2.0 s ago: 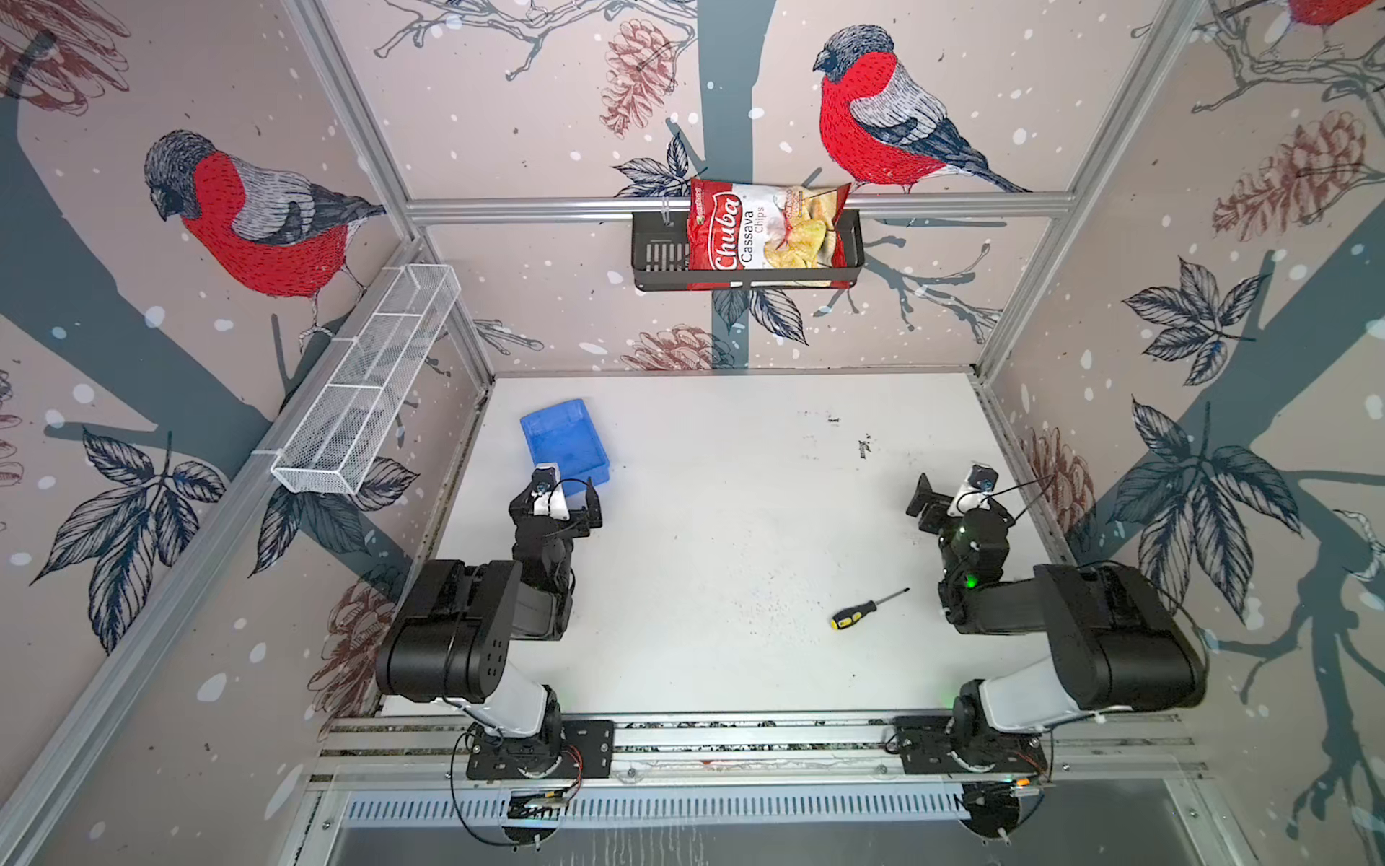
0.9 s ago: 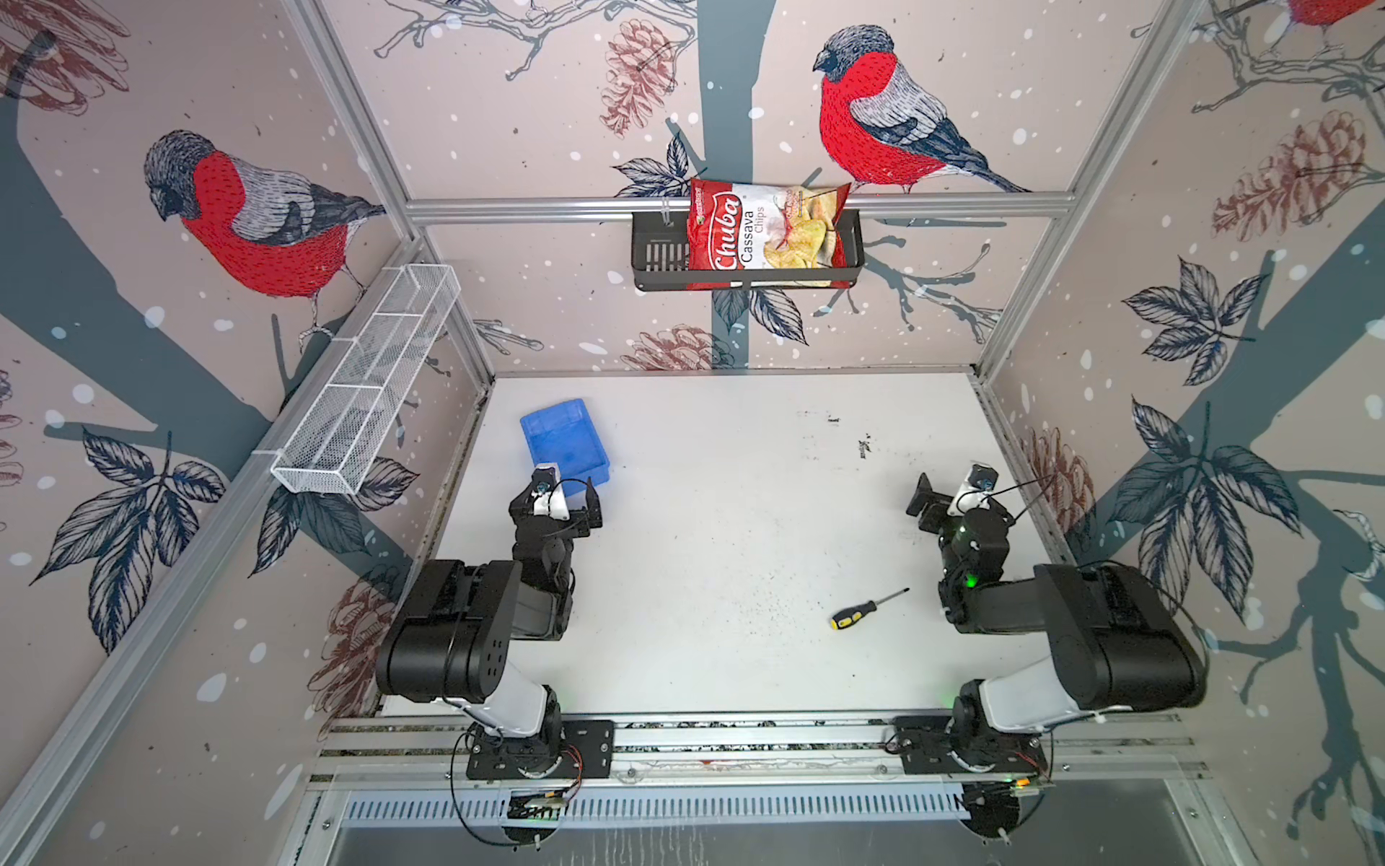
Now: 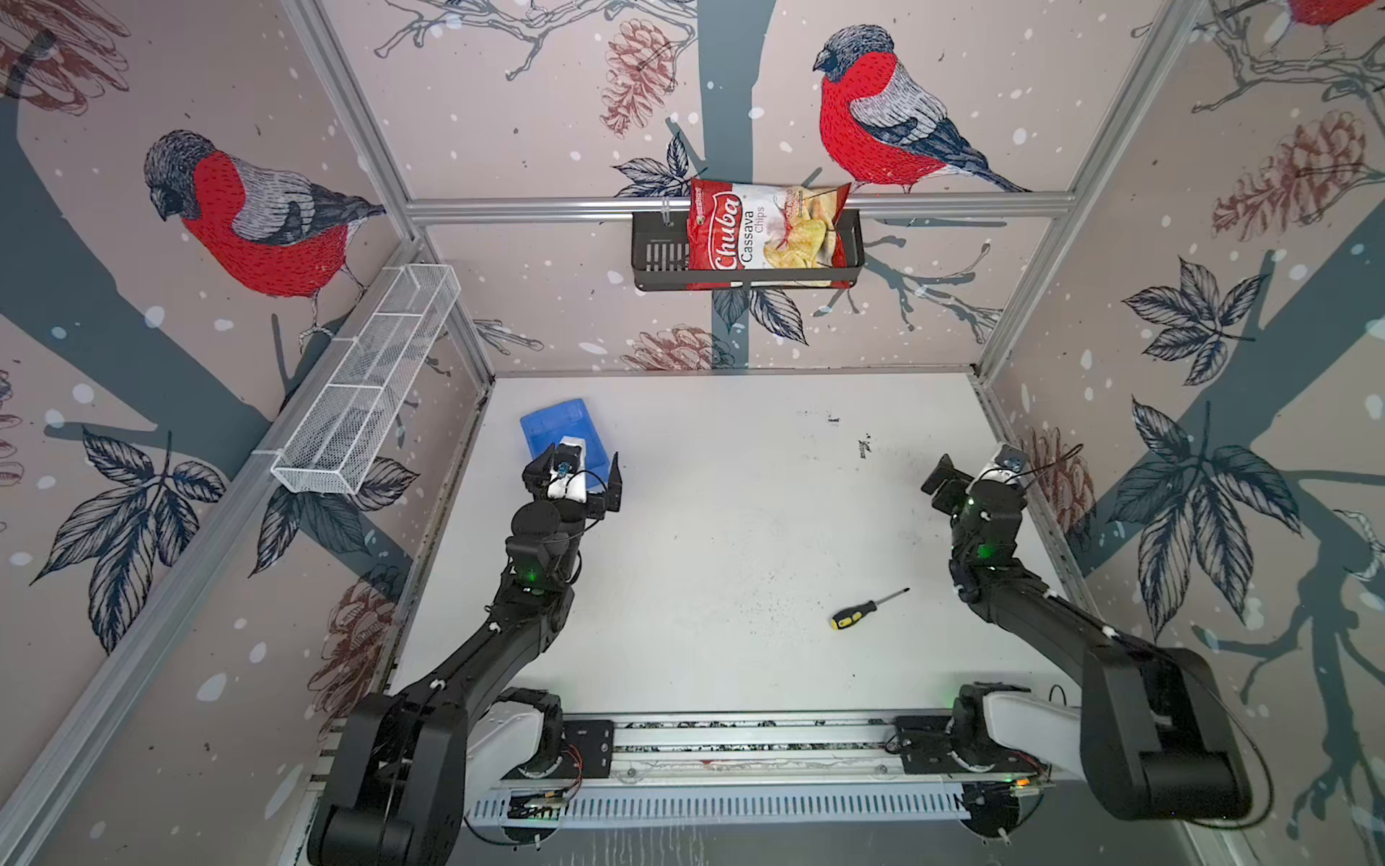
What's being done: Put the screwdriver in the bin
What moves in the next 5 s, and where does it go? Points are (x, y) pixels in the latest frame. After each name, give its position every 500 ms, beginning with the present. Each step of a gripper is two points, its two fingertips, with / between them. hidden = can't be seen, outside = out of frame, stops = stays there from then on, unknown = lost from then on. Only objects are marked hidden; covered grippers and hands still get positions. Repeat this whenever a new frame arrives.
black and yellow screwdriver: (866, 608) (866, 608) (866, 608) (866, 608) (866, 608) (859, 599) (846, 585) (849, 582) (850, 562) (847, 526) (835, 499)
left gripper: (554, 448)/(617, 452) (613, 459)/(662, 494) (662, 476)/(696, 536) (676, 501)/(700, 564) (677, 506)/(699, 571) (675, 507)/(696, 572) (673, 509)/(694, 574) (670, 506)/(695, 569) (669, 496)/(703, 551) (679, 477)/(725, 515) (752, 480)/(782, 506)
right gripper: (946, 455)/(1002, 452) (893, 493)/(942, 490) (854, 536)/(892, 537) (876, 575)/(899, 592) (875, 584)/(893, 605) (868, 583)/(879, 594) (853, 571)/(859, 575) (853, 564)/(860, 566) (855, 545)/(861, 547) (858, 492)/(862, 497) (844, 461)/(846, 467)

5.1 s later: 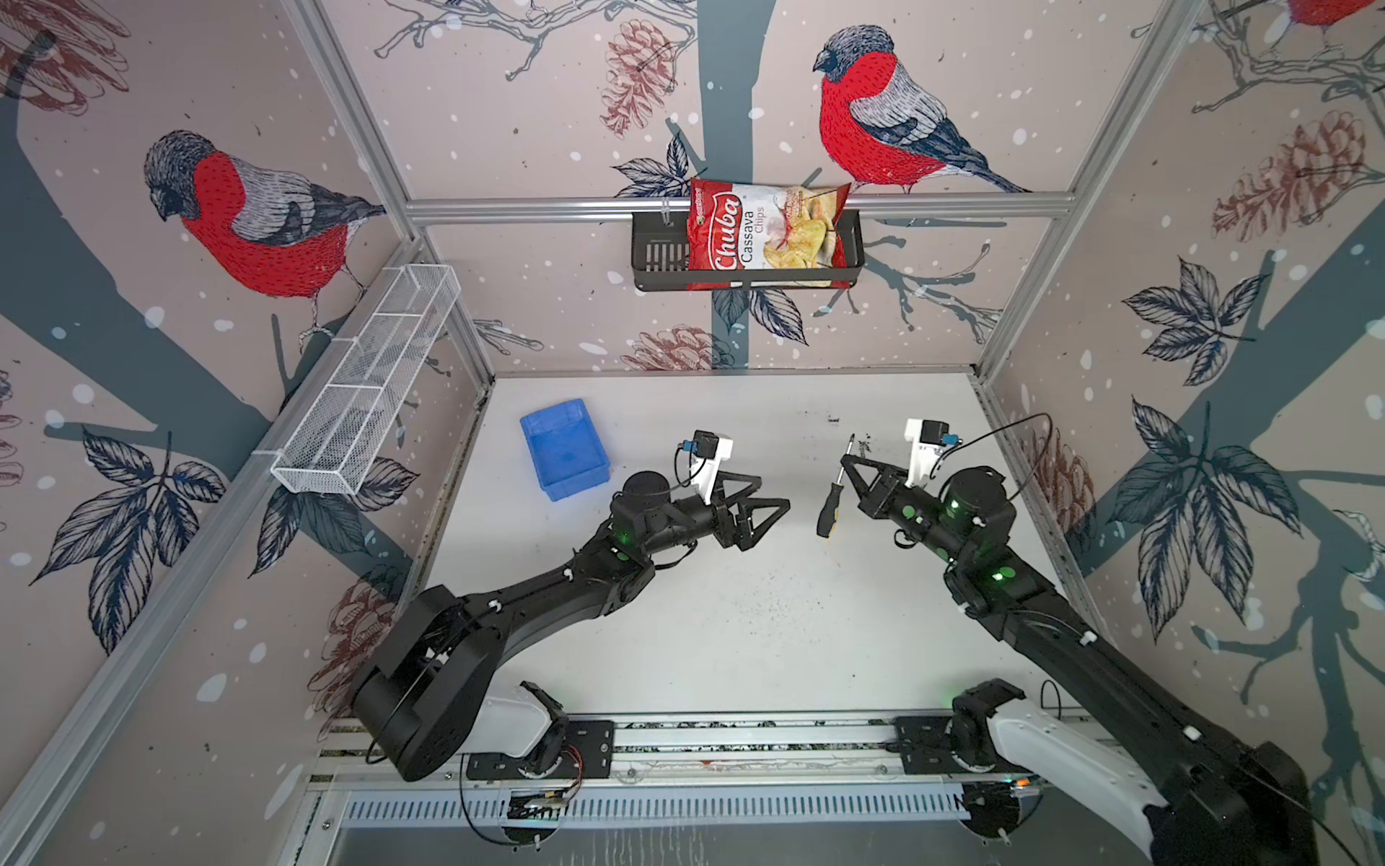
black and yellow screwdriver: (833, 496) (822, 491) (819, 491) (817, 490) (797, 477) (749, 452) (666, 442) (578, 433) hidden hidden (567, 452)
left gripper: (762, 481)/(790, 504) (809, 494)/(822, 522) (815, 506)/(825, 527) (816, 510)/(821, 522) (796, 500)/(801, 511) (751, 478)/(757, 489) (669, 464)/(678, 473) (584, 448)/(595, 457) (569, 446)/(580, 450) stops
right gripper: (842, 457)/(844, 463) (827, 450)/(827, 457) (822, 448)/(819, 456) (823, 446)/(816, 458) (819, 446)/(801, 469) (801, 457)/(770, 494) (755, 467)/(720, 515) (708, 461)/(671, 511) (690, 459)/(654, 509) stops

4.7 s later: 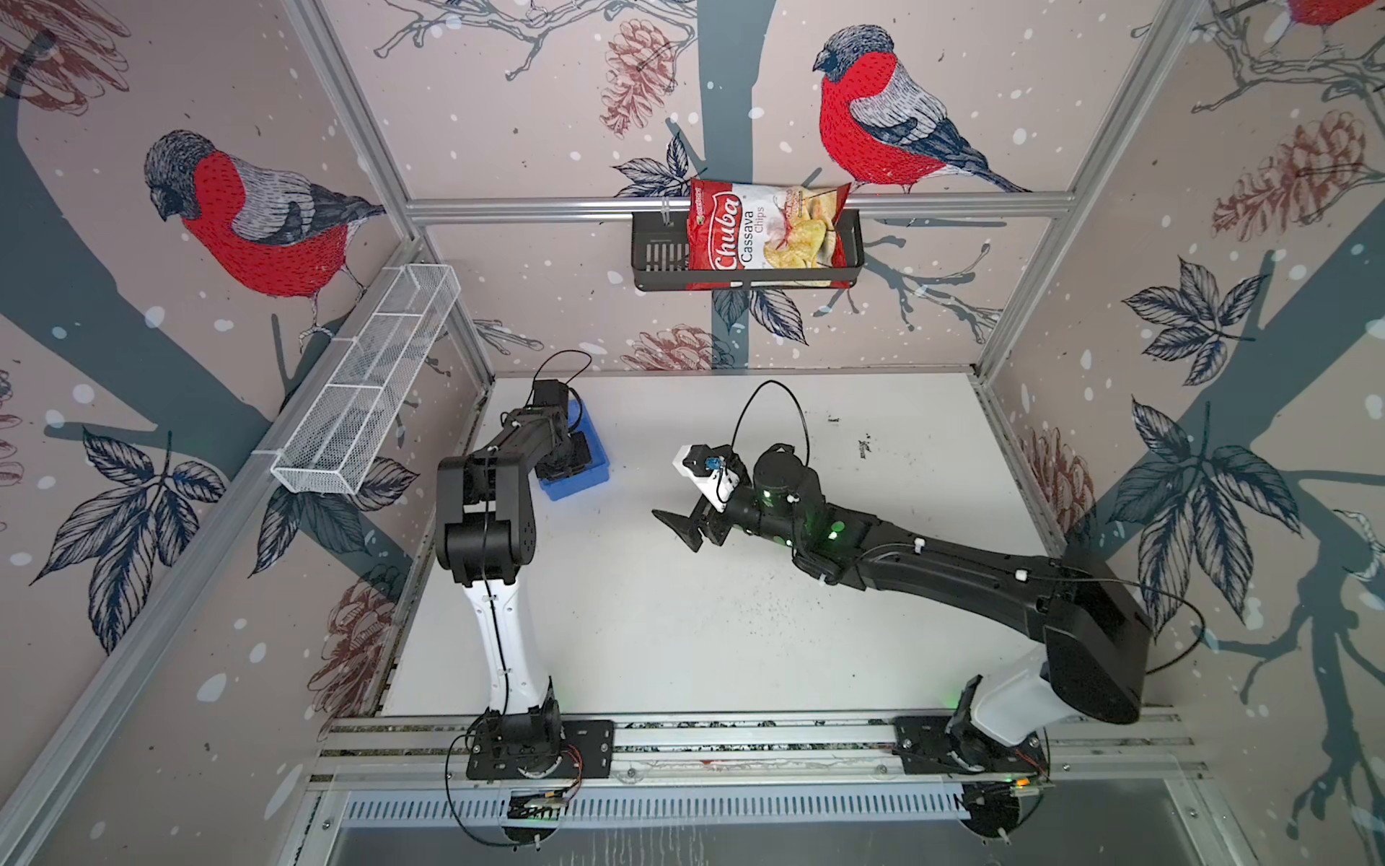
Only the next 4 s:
left gripper: (567, 459)/(582, 459) (561, 452)/(584, 450) (566, 424)/(597, 418) (567, 442)/(614, 440) (554, 469)/(615, 468) (536, 485)/(599, 483) stops
right gripper: (688, 459)/(651, 509) (688, 459)/(654, 509) (715, 452)/(675, 498) (808, 452)/(762, 478) (917, 459)/(865, 467) (972, 472)/(918, 473) stops

